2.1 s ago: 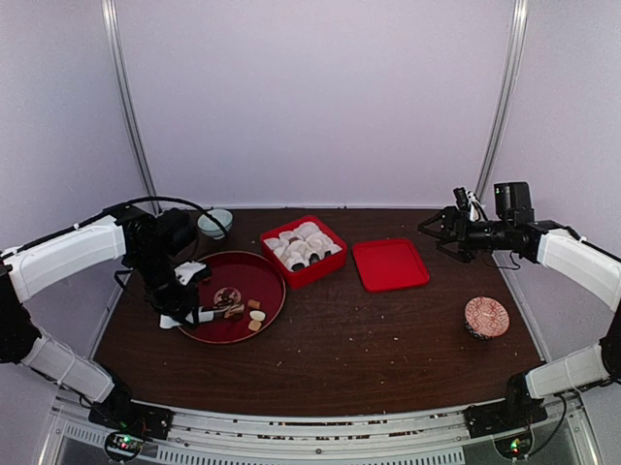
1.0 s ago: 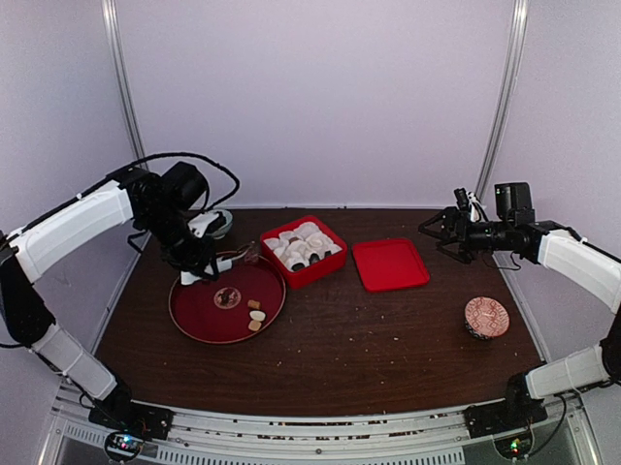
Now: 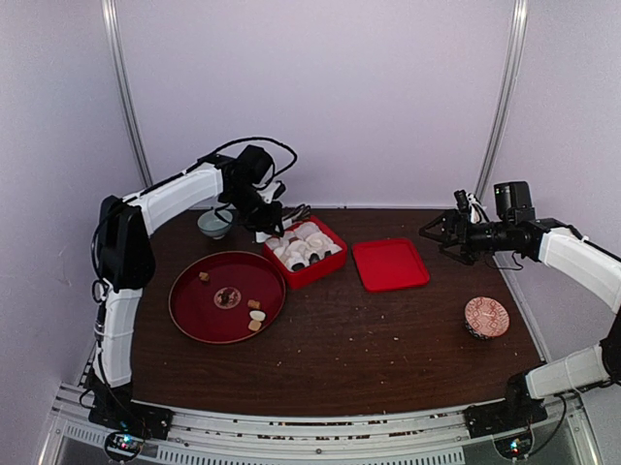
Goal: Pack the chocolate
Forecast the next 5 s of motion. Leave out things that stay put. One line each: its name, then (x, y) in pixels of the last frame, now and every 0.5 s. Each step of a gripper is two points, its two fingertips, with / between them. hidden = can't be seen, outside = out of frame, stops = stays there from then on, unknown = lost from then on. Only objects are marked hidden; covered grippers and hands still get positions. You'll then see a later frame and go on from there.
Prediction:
white-handled metal tongs: (283, 224) (287, 233) (286, 231) (246, 231) (212, 296) (202, 318) stops
brown chocolate piece: (304, 210) (308, 227) hidden hidden hidden hidden hidden hidden hidden hidden hidden
robot's left gripper: (274, 235)/(282, 236) (278, 244)/(286, 244) (279, 239)/(288, 239) (233, 244)/(243, 245) (197, 310)/(208, 311) (188, 335)/(203, 337) (185, 332)/(208, 335) (210, 255)/(236, 254) (234, 231)/(259, 228) (244, 228)/(265, 223) (247, 226)/(267, 221)
robot's right gripper: (420, 232)/(438, 249) (420, 228)/(438, 246) (420, 228)/(438, 245) (420, 228)/(438, 245) (419, 227)/(437, 244) (419, 227)/(436, 245) (419, 227)/(436, 245) (416, 212)/(435, 227) (420, 243)/(435, 248) (419, 255)/(430, 257) (413, 256)/(424, 257)

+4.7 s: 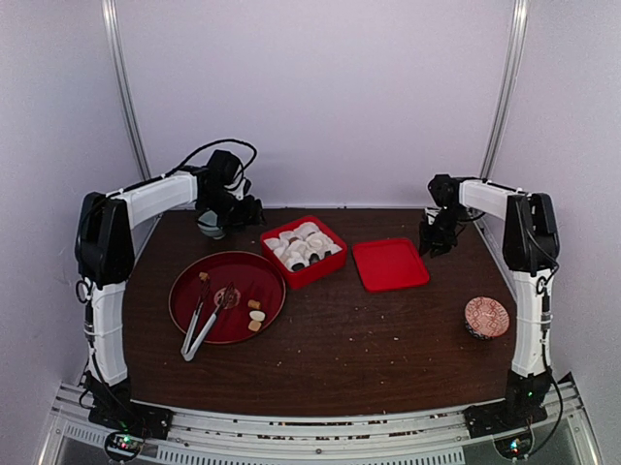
red square lid: (390, 264) (390, 264) (389, 270) (388, 281) (388, 281) (388, 281) (388, 281) (388, 282) (389, 284) (386, 284) (384, 290)
robot's right gripper: (421, 255)/(431, 256) (399, 268)/(411, 268) (386, 292)/(399, 291) (388, 293)/(403, 291) (413, 273)/(428, 273) (416, 275)/(423, 274) (419, 276)/(421, 276) (422, 277)/(422, 277) (423, 279)/(423, 279) (421, 292)/(430, 293) (418, 298)/(419, 298)

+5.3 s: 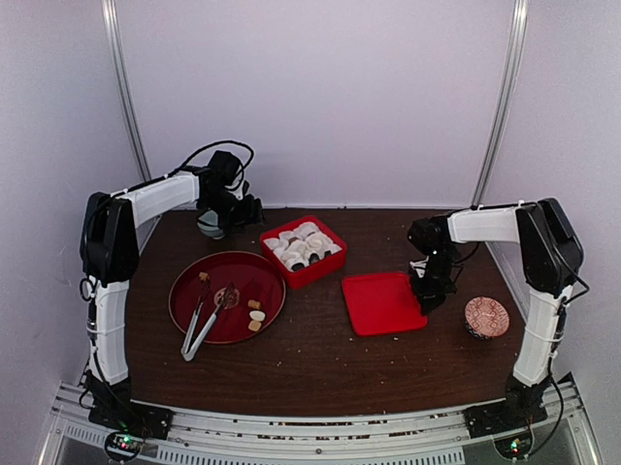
white-handled metal tongs: (204, 321) (204, 321) (204, 321) (204, 321) (203, 321) (197, 324) (184, 329) (175, 331) stops
brown chocolate piece: hidden hidden hidden hidden hidden (315, 252) (321, 276) (327, 287) (332, 291) (332, 291) hidden
red square box with paper cups: (303, 252) (303, 252) (304, 252) (315, 255) (322, 260) (318, 273) (316, 300) (315, 314) (320, 318) stops
red square lid: (384, 303) (384, 306) (390, 285) (404, 275) (411, 266) (413, 262) (413, 260) (411, 263) (406, 261) (382, 255) (357, 291)
dark red round tray: (227, 296) (227, 296) (227, 296) (227, 296) (226, 297) (220, 301) (206, 306) (195, 308) stops
robot's left gripper: (246, 231)/(266, 224) (250, 230)/(270, 224) (267, 235)/(283, 229) (281, 240)/(289, 238) (292, 246)/(294, 246) (283, 260)/(284, 260) (271, 281)/(271, 281) (287, 285)/(288, 288) (295, 276)/(298, 288) (253, 218)/(276, 251) (249, 225)/(266, 273)
robot's right gripper: (424, 313)/(424, 313) (423, 315)/(424, 314) (427, 303)/(427, 303) (444, 289)/(444, 289) (450, 282)/(451, 282) (453, 280)/(453, 280) (451, 278)/(451, 278) (451, 282)/(451, 282) (448, 282)/(448, 282) (423, 273)/(423, 273) (407, 305)/(407, 305)

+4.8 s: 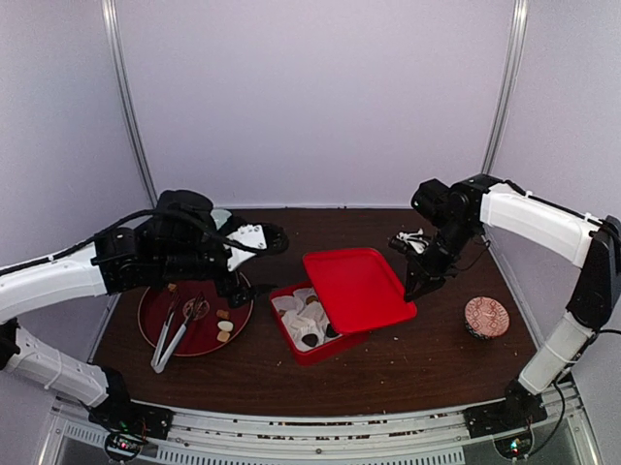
red square box with paper cups: (320, 318) (320, 318) (320, 318) (320, 318) (320, 318) (320, 318) (319, 318) (307, 324) stops
red square lid: (358, 290) (356, 296) (355, 312) (353, 310) (350, 291) (277, 251) (242, 252) (268, 268) (296, 270) (308, 272) (299, 281)
robot's left gripper: (261, 238)/(275, 285) (216, 193)/(245, 236) (287, 277)/(285, 333) (328, 315)/(321, 336) (305, 303)/(306, 308) (247, 260)/(250, 263) (226, 264)/(229, 265) (255, 275)/(257, 274) (282, 281)/(283, 280) (283, 271)/(284, 271) (239, 279)/(252, 271)
robot's right gripper: (408, 299)/(408, 299) (409, 305)/(409, 305) (411, 315)/(411, 315) (406, 327)/(406, 327) (391, 271)/(411, 279) (357, 270)/(382, 284) (340, 304)/(361, 317) (334, 327)/(350, 341) (344, 270)/(353, 284) (340, 253)/(340, 259) (323, 265)/(323, 269)

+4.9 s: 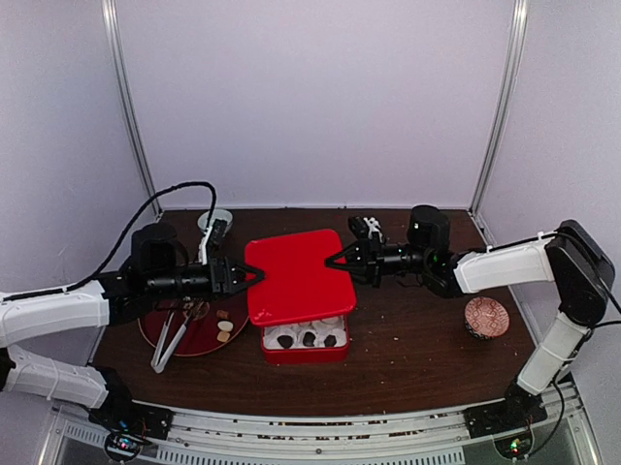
red square lid: (300, 277) (296, 291) (295, 304) (302, 310) (308, 314) (312, 313) (312, 313) (313, 314) stops
robot's left gripper: (256, 280)/(263, 274) (230, 299)/(250, 292) (243, 317)/(261, 314) (257, 315)/(268, 314) (264, 315)/(273, 314) (267, 314)/(277, 313) (268, 313)/(278, 312) (270, 250)/(283, 253) (335, 264)/(340, 267) (331, 283)/(335, 286) (356, 296)/(359, 302)
robot's right gripper: (327, 262)/(327, 265) (312, 281)/(313, 284) (315, 290)/(316, 293) (325, 295)/(328, 300) (344, 282)/(360, 294) (348, 308)/(366, 318) (351, 310)/(358, 314) stops

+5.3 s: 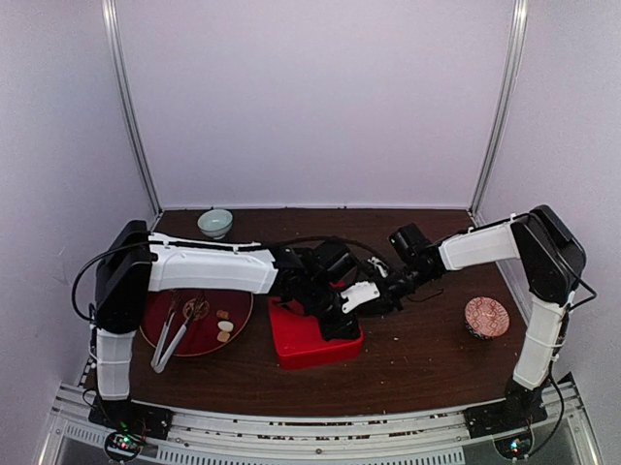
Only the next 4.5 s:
red square box with paper cups: (314, 327) (315, 327) (316, 327) (316, 326) (318, 326) (323, 326) (323, 325) (319, 320) (329, 318) (327, 322)
red square lid: (314, 318) (315, 318) (316, 318) (316, 318) (318, 318) (323, 317) (323, 317) (319, 311) (329, 309) (327, 313)
robot's left gripper: (355, 334)/(357, 339) (323, 318)/(326, 324) (272, 344)/(275, 349) (273, 285)/(278, 289) (278, 291)/(284, 295) (279, 319)/(290, 337) (287, 363)/(293, 376) (273, 335)/(283, 341) (276, 315)/(286, 320) (284, 296)/(291, 303)
robot's right gripper: (354, 312)/(357, 314) (354, 311)/(357, 315) (354, 312)/(358, 315) (356, 312)/(360, 315) (357, 313)/(362, 317) (359, 275)/(378, 284) (330, 273)/(346, 281) (345, 293)/(355, 300) (360, 321)/(369, 326) (360, 330)/(369, 335)

